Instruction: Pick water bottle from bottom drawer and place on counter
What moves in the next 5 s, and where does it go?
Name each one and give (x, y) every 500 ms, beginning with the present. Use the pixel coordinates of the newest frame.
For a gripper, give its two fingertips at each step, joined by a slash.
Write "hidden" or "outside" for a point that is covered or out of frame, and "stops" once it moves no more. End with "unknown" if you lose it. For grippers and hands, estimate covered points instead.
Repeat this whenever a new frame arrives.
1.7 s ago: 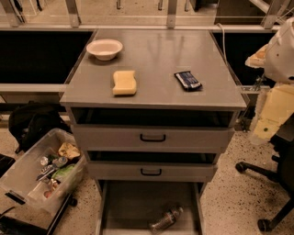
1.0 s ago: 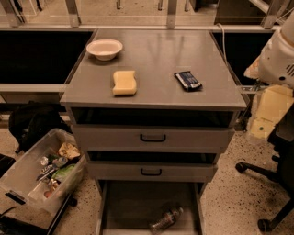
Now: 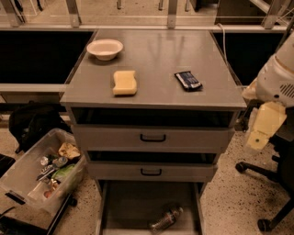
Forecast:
robot gripper: (243, 95)/(250, 151) (238, 116)/(252, 180) (248, 145)/(271, 212) (257, 168)/(286, 233) (247, 172)/(277, 233) (247, 180)/(267, 233) (243, 183)/(255, 233) (239, 184)/(247, 233) (238, 184)/(245, 233) (236, 184)/(242, 233) (231, 186)/(232, 233)

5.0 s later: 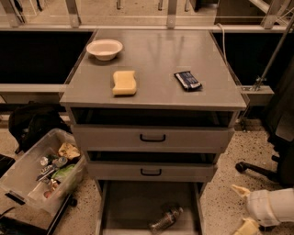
robot gripper: (231, 186)/(232, 233) (222, 192)/(217, 233) (214, 198)/(207, 233) (208, 200)/(202, 233) (199, 204)/(198, 233) (192, 207)/(196, 233) (191, 205)/(196, 233) (190, 203)/(196, 233) (189, 199)/(196, 233) (188, 196)/(196, 233) (184, 197)/(193, 233)

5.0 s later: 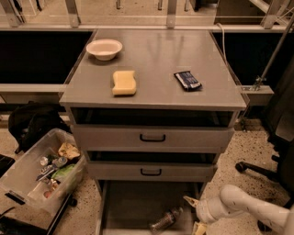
robot gripper: (184, 197)/(193, 233) (183, 193)/(192, 233) (181, 192)/(189, 233) (177, 193)/(185, 233) (168, 195)/(177, 233) (168, 195)/(177, 233) (167, 196)/(177, 233) (167, 195)/(176, 233) (168, 191)/(175, 233) (169, 190)/(174, 232) (168, 189)/(172, 231)

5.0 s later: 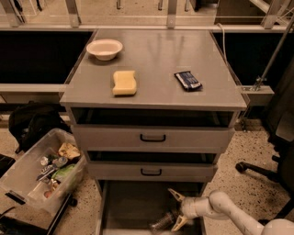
clear plastic water bottle: (165, 220) (165, 220) (165, 220) (165, 220) (165, 220) (164, 218) (163, 215) (163, 215) (165, 214) (170, 211) (182, 202)
robot gripper: (168, 189)/(172, 231) (167, 193)/(170, 233) (166, 195)/(169, 233) (165, 197)/(167, 233) (164, 199)/(166, 233) (163, 204)/(164, 227) (162, 208)/(162, 222) (161, 209)/(162, 221) (163, 208)/(164, 220) (169, 204)/(170, 217) (182, 196)/(183, 209)

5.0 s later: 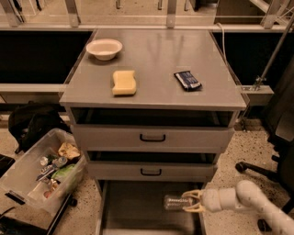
clear plastic water bottle: (182, 202) (190, 195) (198, 188) (210, 183) (230, 180) (247, 176) (256, 174) (259, 157) (254, 97) (246, 40) (227, 0)
robot gripper: (182, 196)/(183, 209) (190, 188)/(192, 202) (197, 180)/(200, 196) (209, 174)/(213, 192) (229, 170)/(232, 192) (246, 166)/(247, 190) (254, 165)/(254, 188) (257, 147)/(256, 170) (251, 86)/(248, 112) (243, 30)/(239, 54) (230, 0)/(229, 11)

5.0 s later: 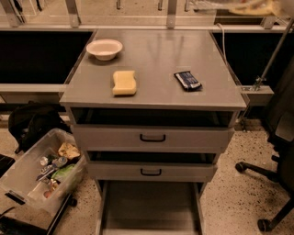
clear plastic water bottle: (227, 0) (223, 4) (218, 7) (212, 30) (207, 52) (203, 58) (200, 62) (199, 62) (197, 61) (194, 66) (191, 70)
robot gripper: (230, 0)/(229, 11) (225, 0)/(224, 14) (220, 0)/(220, 17) (214, 20)/(215, 38) (209, 39)/(210, 58) (205, 46)/(207, 65) (202, 49)/(204, 68) (201, 51)/(202, 69) (200, 50)/(200, 67) (197, 55)/(197, 72) (194, 60)/(194, 77)

